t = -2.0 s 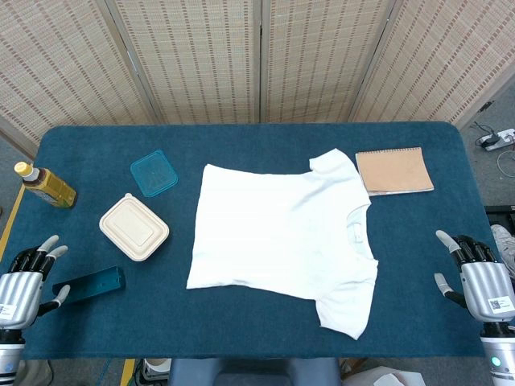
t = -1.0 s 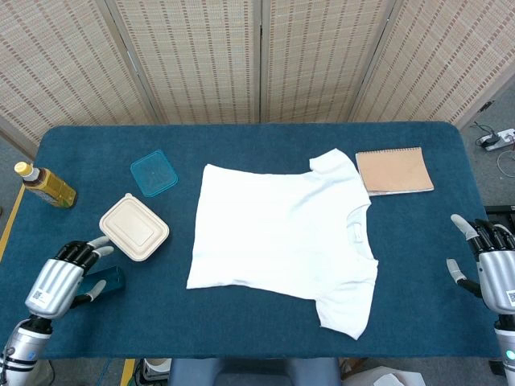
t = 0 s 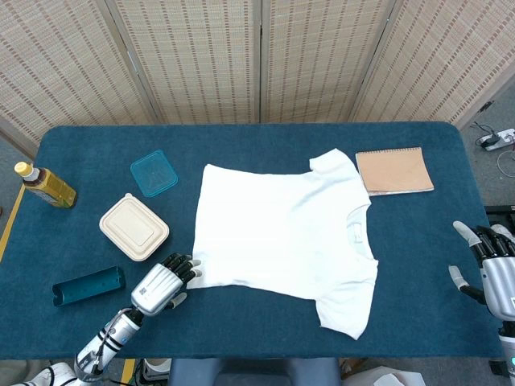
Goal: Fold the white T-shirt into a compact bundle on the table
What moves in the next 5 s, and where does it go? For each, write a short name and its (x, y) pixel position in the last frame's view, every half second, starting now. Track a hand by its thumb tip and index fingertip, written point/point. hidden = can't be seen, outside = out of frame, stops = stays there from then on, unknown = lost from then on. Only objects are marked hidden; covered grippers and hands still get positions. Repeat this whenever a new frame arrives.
left robot hand: (185, 295)/(200, 273) (191, 293)/(203, 273) (192, 289)/(203, 272) (196, 286)/(203, 273) (198, 281)/(203, 272) (196, 280)/(199, 273) stops
right robot hand: (451, 267)/(455, 223) (454, 269)/(458, 226) (453, 271)/(458, 227) (451, 272)/(455, 228) (424, 280)/(419, 244) (391, 296)/(377, 271) (381, 301)/(366, 279) (376, 301)/(362, 281) (375, 300)/(360, 280) (369, 297)/(356, 280) (363, 295)/(355, 284)

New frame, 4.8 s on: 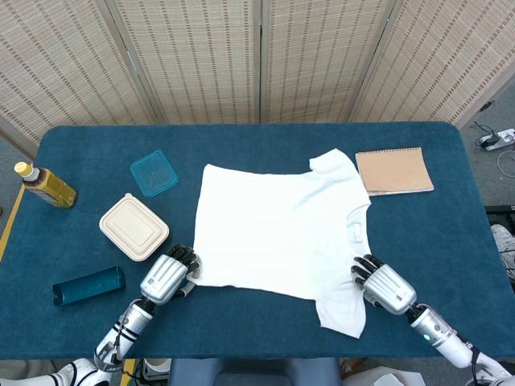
white T-shirt: (287, 234) (286, 234) (280, 239) (270, 263) (259, 292) (257, 304) (262, 294) (266, 285) (266, 282) (265, 279) (264, 276)
left robot hand: (194, 282)/(196, 277) (192, 281)/(192, 275) (177, 284)/(178, 277) (152, 302)/(153, 295) (123, 336)/(124, 328) (120, 350)/(121, 342) (139, 320)/(140, 313) (156, 292)/(158, 285) (165, 272)/(168, 264) (166, 261)/(170, 253) (165, 254)/(172, 239)
right robot hand: (365, 294)/(355, 283) (360, 295)/(354, 286) (359, 298)/(355, 289) (371, 322)/(367, 311) (385, 349)/(380, 339) (390, 359)/(385, 349) (382, 334)/(379, 324) (375, 309)/(372, 300) (369, 288)/(366, 279) (363, 277)/(360, 268) (356, 271)/(352, 263)

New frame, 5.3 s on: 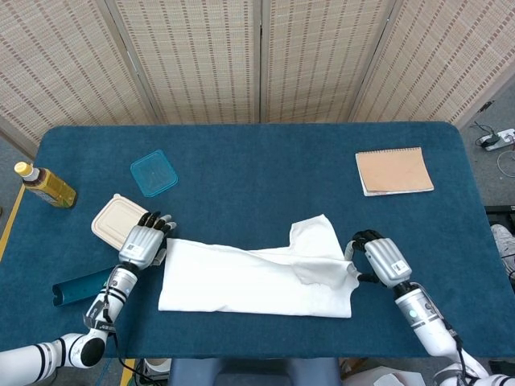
left robot hand: (165, 251)/(175, 225) (164, 253)/(174, 217) (155, 258)/(162, 219) (142, 267)/(147, 226) (135, 270)/(139, 227) (133, 271)/(136, 228) (130, 270)/(132, 226) (127, 271)/(129, 226) (124, 269)/(126, 226) (125, 267)/(133, 232) (135, 270)/(152, 252)
right robot hand: (352, 269)/(348, 260) (348, 266)/(345, 257) (349, 271)/(343, 257) (351, 280)/(339, 257) (345, 283)/(336, 266) (340, 279)/(333, 268) (338, 260)/(332, 250) (337, 242)/(332, 230) (335, 235)/(330, 205) (341, 239)/(340, 183) (370, 254)/(373, 191)

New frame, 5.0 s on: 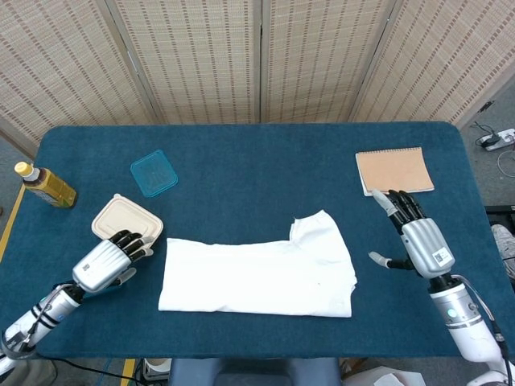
white T-shirt: (263, 273) (263, 273) (263, 273) (263, 273) (263, 273) (263, 273) (263, 273) (263, 274) (259, 275) (240, 272) (207, 266)
left robot hand: (135, 270)/(152, 252) (154, 273)/(176, 254) (162, 272)/(182, 255) (166, 271)/(185, 257) (171, 274)/(190, 259) (174, 276)/(190, 264) (176, 277)/(186, 269) (174, 278)/(182, 271) (161, 277)/(170, 270) (137, 271)/(148, 261) (103, 262)/(115, 249)
right robot hand: (370, 254)/(373, 191) (372, 264)/(376, 202) (375, 266)/(378, 204) (374, 265)/(377, 204) (377, 265)/(380, 205) (378, 263)/(380, 206) (377, 261)/(379, 207) (376, 261)/(378, 208) (375, 260)/(377, 208) (374, 259)/(376, 207) (370, 258)/(373, 206)

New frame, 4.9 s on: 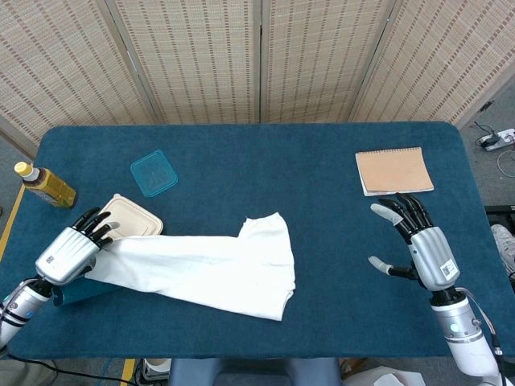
white T-shirt: (205, 266) (216, 266) (228, 267) (236, 268) (240, 269) stops
left robot hand: (96, 261)/(108, 248) (131, 268)/(142, 255) (186, 274)/(196, 262) (235, 285)/(243, 275) (261, 287)/(268, 277) (271, 292)/(278, 281) (282, 293)/(295, 268) (289, 289)/(311, 258) (261, 295)/(279, 269) (254, 298)/(267, 277) (254, 298)/(266, 283)
right robot hand: (369, 258)/(372, 206) (374, 258)/(377, 206) (387, 256)/(393, 204) (402, 256)/(411, 203) (409, 255)/(420, 203) (414, 254)/(426, 202) (417, 254)/(430, 202) (416, 253)/(429, 201) (408, 255)/(418, 203) stops

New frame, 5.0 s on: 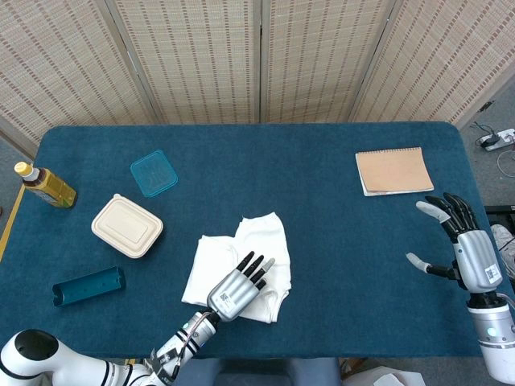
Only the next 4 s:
left robot hand: (254, 298)/(266, 283) (259, 294)/(270, 281) (271, 279)/(284, 264) (280, 267)/(293, 250) (283, 262)/(298, 237) (276, 260)/(294, 222) (227, 256)/(241, 207) (135, 272)/(132, 221) (84, 306)/(73, 257)
right robot hand: (407, 255)/(417, 203) (412, 254)/(422, 203) (416, 254)/(427, 203) (421, 254)/(433, 204) (426, 255)/(439, 204) (430, 255)/(442, 206) (434, 256)/(435, 214) (439, 269)/(435, 234) (436, 279)/(429, 247)

